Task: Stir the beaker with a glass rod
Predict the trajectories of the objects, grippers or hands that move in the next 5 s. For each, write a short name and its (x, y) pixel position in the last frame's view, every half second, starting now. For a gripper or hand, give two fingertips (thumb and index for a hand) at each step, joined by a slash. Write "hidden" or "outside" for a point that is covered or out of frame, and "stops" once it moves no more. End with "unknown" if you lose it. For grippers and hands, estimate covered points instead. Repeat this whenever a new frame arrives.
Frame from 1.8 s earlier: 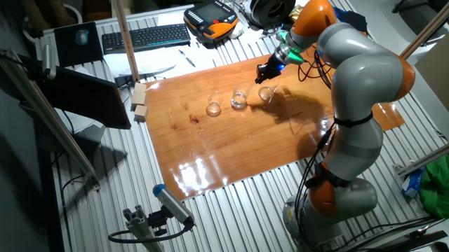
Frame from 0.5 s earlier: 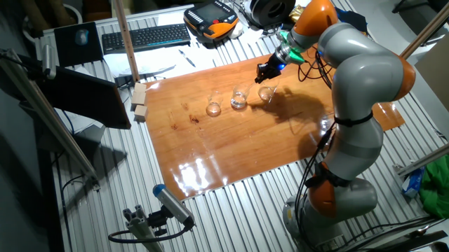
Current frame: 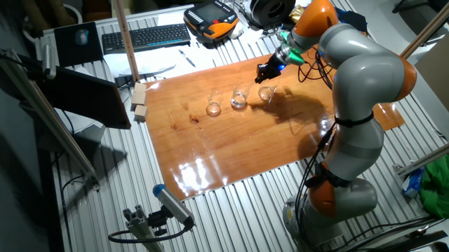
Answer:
human hand: outside outside outside outside outside outside outside (146, 14)/(152, 17) (156, 26)/(163, 27) (158, 30)/(165, 33) (159, 30)/(166, 33)
gripper: (255, 82)/(257, 83) (254, 81)/(259, 83) (253, 80)/(261, 82) (255, 77)/(261, 77) (258, 73)/(259, 73) stops

